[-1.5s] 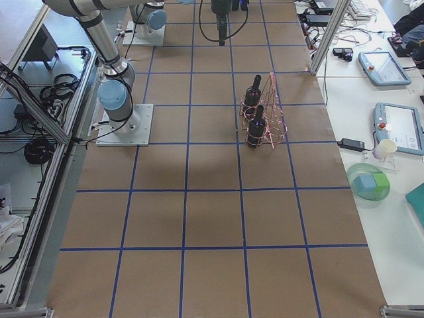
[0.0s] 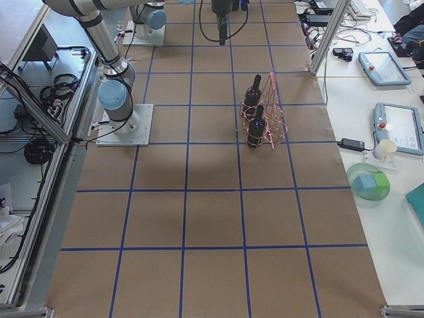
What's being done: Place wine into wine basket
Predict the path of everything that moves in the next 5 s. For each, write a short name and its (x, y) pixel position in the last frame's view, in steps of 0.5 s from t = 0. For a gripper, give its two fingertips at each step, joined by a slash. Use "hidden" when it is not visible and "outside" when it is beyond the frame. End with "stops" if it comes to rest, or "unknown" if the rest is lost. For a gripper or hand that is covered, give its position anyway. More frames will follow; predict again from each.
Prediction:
dark wine bottle: (235, 1) (235, 0) (235, 0) (234, 2) (231, 6) (221, 19) (210, 32) (205, 37) stops
robot's left gripper: outside outside outside outside outside (225, 4)/(226, 6) (212, 19)/(213, 22) (210, 21)/(211, 24) (210, 22)/(211, 25) (208, 23)/(208, 26) (205, 25)/(206, 28)

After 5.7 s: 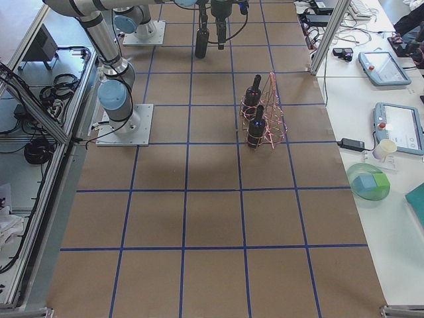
robot's left gripper: (204, 24)/(205, 28) (204, 24)/(204, 28) (202, 24)/(203, 28) (204, 20)/(205, 27) (211, 7)/(213, 16) outside outside outside outside stops
robot's right gripper: (220, 36)/(221, 49) (218, 39)/(220, 52) (218, 40)/(219, 53) (218, 41)/(219, 54) (218, 41)/(219, 54) (218, 37)/(219, 50) (214, 23)/(215, 35) (210, 13)/(213, 24) (208, 11)/(209, 22) (209, 10)/(210, 19) (205, 11)/(207, 20)

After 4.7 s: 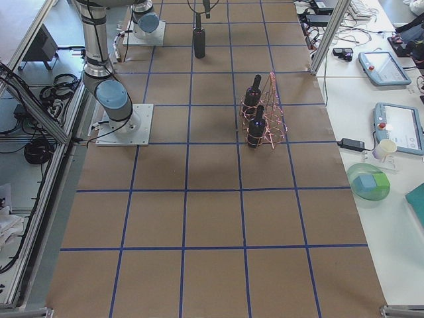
dark wine bottle: (199, 38) (199, 38) (199, 38) (199, 38) (199, 38) (199, 38) (199, 37) (199, 37) (201, 36) (208, 37) (219, 42)
robot's right gripper: (207, 11)/(209, 19) (204, 13)/(205, 21) (202, 15)/(203, 23) (201, 16)/(202, 24) (201, 18)/(202, 24) (200, 19)/(201, 24) (199, 19)/(200, 24) (198, 19)/(199, 23) (199, 19)/(200, 22) (206, 18)/(207, 21) (218, 22)/(220, 26)

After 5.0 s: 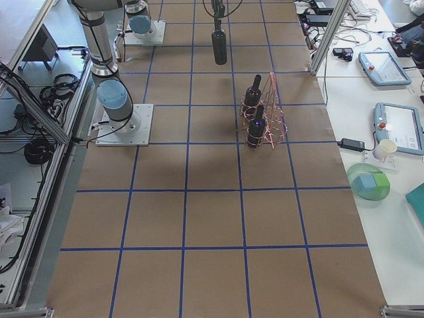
dark wine bottle: (219, 42) (224, 53) (229, 64) (235, 73) (242, 81) (250, 89) (254, 94) (256, 98) (256, 100) (256, 103) (257, 104)
robot's right gripper: (218, 23)/(220, 26) (227, 32)/(230, 35) (231, 42)/(235, 46) (228, 49)/(233, 53) (237, 61)/(242, 65) (248, 69)/(253, 73) (253, 73)/(258, 77) (256, 76)/(261, 81) (257, 79)/(262, 84) (256, 82)/(261, 86) (257, 83)/(261, 88)

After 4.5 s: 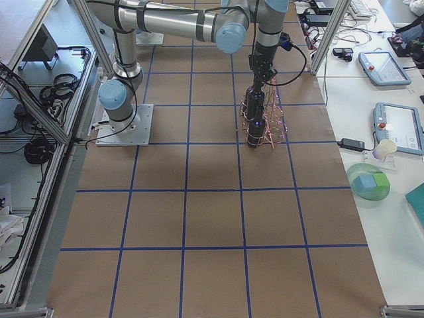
dark wine bottle: (256, 103) (257, 104) (258, 105) (257, 108) (256, 110) (256, 111) stops
robot's right gripper: (256, 81)/(261, 86) (256, 83)/(261, 87) (258, 86)/(263, 90) (257, 88)/(262, 93) (256, 91)/(261, 96) (255, 93)/(260, 98) (254, 94)/(259, 99) (249, 84)/(261, 94) (238, 60)/(246, 74) (225, 45)/(223, 60) (222, 36)/(219, 51)

